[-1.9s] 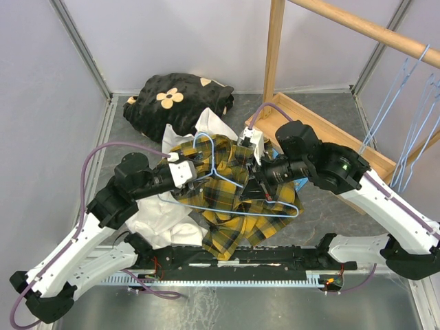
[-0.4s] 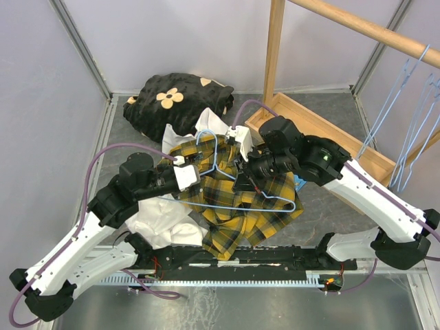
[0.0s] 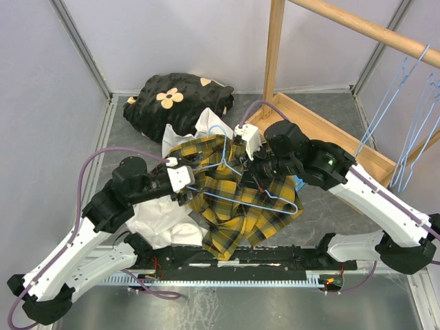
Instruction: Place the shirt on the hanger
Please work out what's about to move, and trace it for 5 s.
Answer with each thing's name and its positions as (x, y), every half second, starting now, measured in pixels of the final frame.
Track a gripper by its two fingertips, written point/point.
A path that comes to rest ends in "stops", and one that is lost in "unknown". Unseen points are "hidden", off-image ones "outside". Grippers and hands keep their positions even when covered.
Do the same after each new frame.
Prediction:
light blue wire hanger: (234, 179) (245, 175) (254, 175) (267, 174) (279, 175) (284, 178) (283, 180) (284, 180) (288, 175) (309, 177) (285, 183)
robot's left gripper: (200, 166)/(207, 189) (176, 161)/(195, 177) (175, 164)/(198, 170) (170, 173)/(192, 175) (162, 170)/(187, 170) (160, 163)/(182, 158) (161, 162)/(177, 155) (171, 163)/(171, 163) (172, 130)/(172, 130) (223, 140)/(223, 140) (200, 147)/(200, 147)
robot's right gripper: (239, 185)/(239, 185) (254, 181)/(254, 181) (259, 182)/(259, 182) (270, 179)/(270, 179) (286, 179)/(286, 179) (288, 182)/(288, 182) (287, 185)/(287, 185) (288, 185)/(288, 185) (290, 178)/(290, 178) (314, 182)/(314, 182) (292, 190)/(292, 190)

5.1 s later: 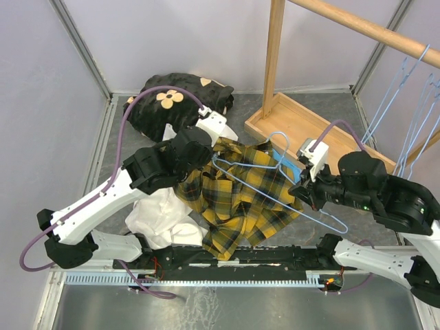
yellow and black plaid shirt: (236, 193) (236, 193) (234, 192) (234, 192) (235, 187) (236, 186) (235, 186) (235, 186) (235, 183) (234, 183) (235, 190)
light blue wire hanger: (279, 184) (259, 172) (233, 164) (222, 161) (230, 152) (238, 152) (236, 155) (236, 156) (242, 157) (247, 167) (248, 180)
robot's left gripper: (200, 148)/(200, 148) (198, 152)/(198, 152) (191, 149)/(191, 149) (199, 153)/(199, 153) (211, 158)/(211, 158) (201, 147)/(201, 147) (207, 136)/(207, 136) (229, 145)/(234, 149) (183, 124)/(210, 147) (193, 129)/(210, 160) (207, 151)/(212, 178)
robot's right gripper: (287, 191)/(287, 191) (261, 179)/(261, 179) (233, 172)/(233, 172) (222, 167)/(222, 167) (225, 159)/(225, 159) (244, 151)/(244, 151) (234, 166)/(234, 166) (229, 161)/(229, 161) (239, 157)/(239, 157) (242, 173)/(242, 173) (241, 192)/(241, 192)

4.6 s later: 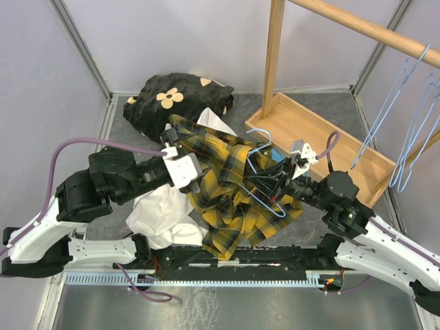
yellow and black plaid shirt: (234, 186) (236, 191) (237, 195) (236, 195) (233, 195) (233, 196) (234, 196) (235, 196) (234, 195) stops
light blue wire hanger: (248, 171) (247, 183) (246, 193) (239, 197) (225, 198) (215, 184) (210, 164) (211, 158) (209, 159) (208, 161) (206, 162)
robot's left gripper: (197, 135)/(210, 166) (211, 156)/(214, 182) (215, 168)/(215, 184) (213, 179)/(213, 179) (192, 190)/(192, 190) (181, 187)/(181, 187) (181, 166)/(181, 166) (182, 160)/(182, 160) (184, 160)/(184, 160) (183, 161)/(183, 161) (170, 167)/(170, 167)
robot's right gripper: (243, 177)/(243, 177) (241, 194)/(241, 194) (240, 201)/(240, 201) (241, 198)/(241, 196) (265, 190)/(274, 177) (270, 189)/(282, 182) (256, 198)/(267, 196) (225, 209)/(239, 203) (220, 192)/(232, 190) (221, 188)/(224, 188) (244, 166)/(244, 166)

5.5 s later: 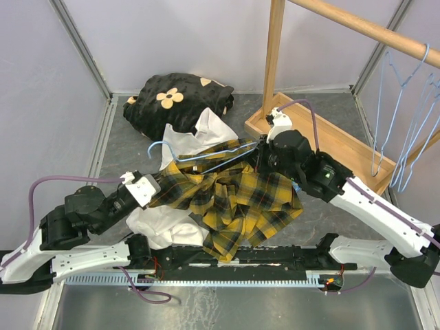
yellow and black plaid shirt: (232, 194) (234, 193) (237, 193) (240, 191) (241, 189) (238, 191) stops
light blue wire hanger: (202, 164) (207, 165) (211, 165) (214, 162) (210, 154) (201, 152) (198, 152) (206, 156) (214, 160) (219, 166) (222, 176)
robot's left gripper: (166, 171)/(166, 171) (169, 172)/(169, 172) (176, 172)/(176, 172) (182, 168)/(182, 168) (176, 160)/(176, 160) (164, 154)/(164, 154) (165, 155)/(165, 155) (169, 160)/(169, 160) (176, 167)/(176, 167) (180, 172)/(180, 172) (189, 187)/(189, 187)
robot's right gripper: (247, 158)/(247, 158) (261, 159)/(261, 159) (276, 159)/(276, 159) (285, 149)/(285, 149) (277, 148)/(277, 148) (256, 157)/(256, 157) (254, 158)/(254, 158) (263, 154)/(263, 154) (276, 151)/(276, 151) (280, 157)/(280, 157) (280, 172)/(280, 172)

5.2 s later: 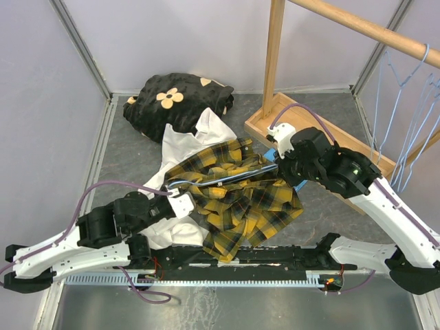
yellow and black plaid shirt: (237, 195) (237, 195) (236, 195) (237, 195) (238, 195) (239, 192) (242, 188) (245, 175) (241, 195) (235, 201) (232, 201)
light blue wire hanger: (223, 179) (222, 182) (221, 183) (221, 183) (223, 183) (224, 174) (225, 159) (224, 140) (222, 170) (217, 190) (214, 199)
robot's left gripper: (190, 189)/(190, 189) (190, 192)/(190, 192) (193, 190)/(194, 192) (196, 191)/(196, 191) (190, 189)/(190, 189) (187, 180)/(187, 180) (196, 167)/(196, 167) (201, 117)/(201, 117) (197, 179)/(197, 179) (190, 187)/(190, 187) (191, 199)/(191, 199)
robot's right gripper: (279, 174)/(279, 174) (273, 179)/(273, 179) (268, 185)/(268, 185) (272, 182)/(272, 182) (280, 167)/(280, 167) (277, 168)/(277, 168) (236, 167)/(236, 167) (248, 92)/(248, 92) (224, 182)/(226, 180) (223, 205)/(237, 179) (252, 209)/(262, 179)

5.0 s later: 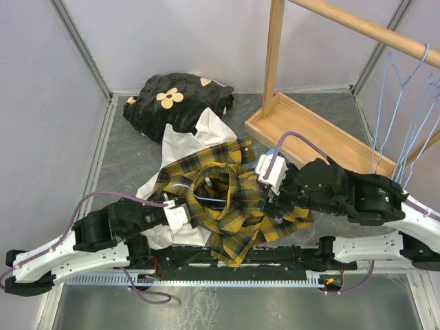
yellow and black plaid shirt: (232, 201) (231, 201) (232, 199) (232, 199) (230, 200) (230, 200) (231, 200) (231, 200) (231, 200) (232, 200) (242, 190)
light blue wire hanger: (214, 199) (214, 200) (210, 187) (210, 180) (215, 188) (217, 193) (218, 194) (218, 194) (219, 194) (219, 194) (226, 155)
robot's left gripper: (191, 198)/(191, 198) (192, 199)/(192, 199) (186, 181)/(186, 181) (185, 164)/(185, 164) (192, 177)/(192, 177) (196, 181)/(196, 181) (198, 184)/(198, 184) (198, 185)/(198, 185) (200, 186)/(200, 186) (200, 186)/(200, 186) (184, 161)/(193, 182)
robot's right gripper: (253, 206)/(264, 176) (247, 216)/(256, 187) (243, 200)/(248, 182) (264, 198)/(272, 162) (265, 209)/(273, 175) (243, 208)/(247, 187) (241, 217)/(245, 182) (269, 218)/(274, 184) (248, 218)/(251, 196) (232, 207)/(234, 198) (246, 176)/(246, 176)

